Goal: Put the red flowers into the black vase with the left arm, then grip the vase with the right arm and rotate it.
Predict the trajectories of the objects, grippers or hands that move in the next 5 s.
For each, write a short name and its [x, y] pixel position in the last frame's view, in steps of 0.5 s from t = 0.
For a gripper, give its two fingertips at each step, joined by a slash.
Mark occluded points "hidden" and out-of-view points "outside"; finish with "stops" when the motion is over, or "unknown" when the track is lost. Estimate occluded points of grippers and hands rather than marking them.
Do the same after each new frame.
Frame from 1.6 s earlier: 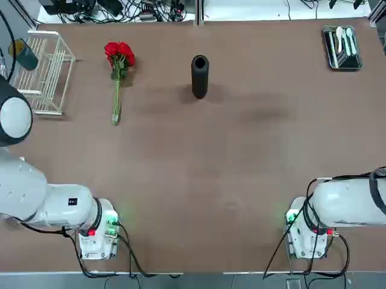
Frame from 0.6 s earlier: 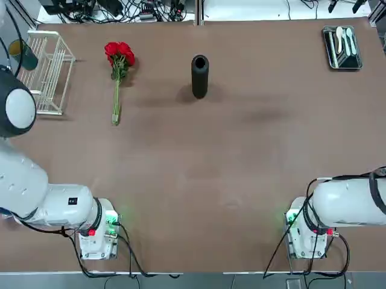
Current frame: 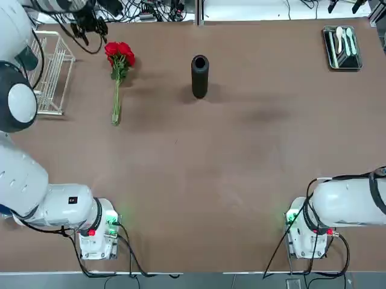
red flower bouquet: [119, 75] [119, 75] [119, 75] [119, 75] [119, 75] [118, 73] [117, 71] [115, 54] [115, 37] [115, 23] [116, 8]
left gripper: [87, 45]/[106, 43] [96, 64]/[115, 62] [103, 81]/[121, 77] [108, 87]/[124, 84] [111, 86]/[123, 83] [113, 83]/[121, 82] [115, 81]/[120, 80] [114, 65]/[119, 64] [117, 48]/[122, 46] [123, 31]/[127, 29] [128, 15]/[131, 11]

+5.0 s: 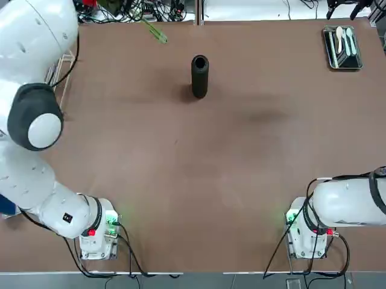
red flower bouquet: [116, 8] hidden hidden hidden [191, 4] [192, 6] [193, 10] [193, 14] [192, 19] [193, 25] [194, 33]
left gripper: [128, 15]/[131, 11] [145, 14]/[148, 10] [161, 12]/[165, 9] [180, 14]/[184, 11] [192, 20]/[196, 19] [193, 22]/[197, 21] [192, 24]/[197, 23] [191, 26]/[196, 25] [191, 29]/[195, 28] [192, 36]/[197, 34] [193, 45]/[198, 43]

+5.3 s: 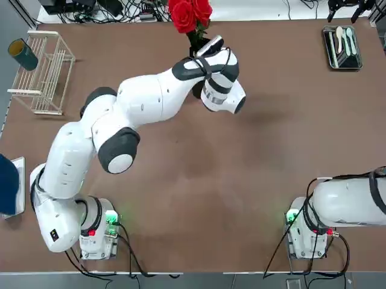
red flower bouquet: [194, 37] [195, 42] [195, 43] [195, 44] [195, 44] [196, 47] [195, 49] [197, 49] [200, 47] [201, 48] [203, 51]
left gripper: [192, 48]/[197, 46] [193, 54]/[198, 52] [193, 56]/[198, 53] [194, 57]/[198, 55] [194, 58]/[198, 55] [194, 59]/[199, 57] [194, 61]/[201, 57] [191, 62]/[207, 52] [188, 60]/[210, 51] [189, 61]/[211, 52] [192, 64]/[214, 54]

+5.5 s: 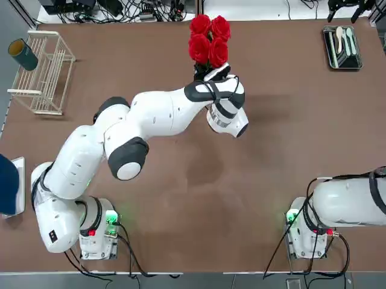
red flower bouquet: [206, 54] [205, 50] [204, 47] [203, 46] [199, 49] [197, 51] stops
left gripper: [195, 66]/[217, 57] [194, 62]/[216, 53] [194, 58]/[216, 50] [194, 57]/[216, 48] [194, 58]/[216, 49] [194, 60]/[216, 50] [195, 64]/[215, 52] [198, 68]/[219, 56] [202, 71]/[222, 59] [202, 57]/[223, 44] [198, 41]/[220, 28]
right gripper: [329, 22]/[353, 23] [329, 22]/[353, 23] [329, 22]/[353, 23] [329, 22]/[353, 23] [329, 22]/[352, 23] [326, 21]/[350, 22] [320, 19]/[343, 21] [316, 18]/[339, 20] [307, 18]/[328, 20] [292, 17]/[312, 20] [274, 18]/[293, 21]

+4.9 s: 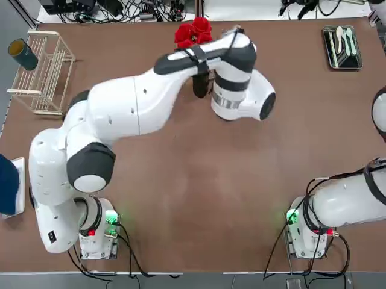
left gripper: [202, 46]/[224, 33] [181, 23]/[204, 12] outside outside outside outside outside [57, 15]/[83, 11] stops
right gripper: [280, 16]/[299, 19] [249, 27]/[266, 28] [225, 32]/[236, 36] [209, 34]/[215, 44] [202, 39]/[209, 51] [201, 41]/[209, 53] [200, 44]/[208, 56] [198, 49]/[208, 60] [197, 50]/[208, 61] [196, 52]/[209, 61] [196, 54]/[211, 61]

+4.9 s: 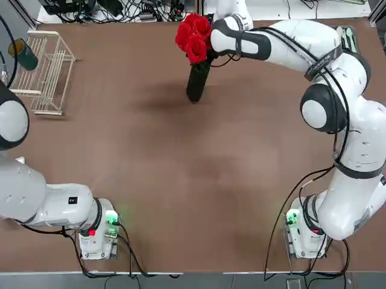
red flower bouquet: [195, 50] [197, 52] [199, 55] [199, 56] [200, 54] [200, 56] [200, 58] [201, 59] [202, 57] stops
black vase: [199, 77] [203, 77] [207, 78] [207, 75] [205, 70] [206, 71] [207, 72] stops
right gripper: [195, 54]/[210, 61] [197, 54]/[213, 62] [199, 55]/[215, 62] [198, 56]/[215, 62] [197, 54]/[213, 59] [197, 55]/[215, 60] [198, 56]/[216, 61] [198, 54]/[218, 60] [198, 49]/[220, 54] [199, 43]/[221, 49] [200, 39]/[222, 45]

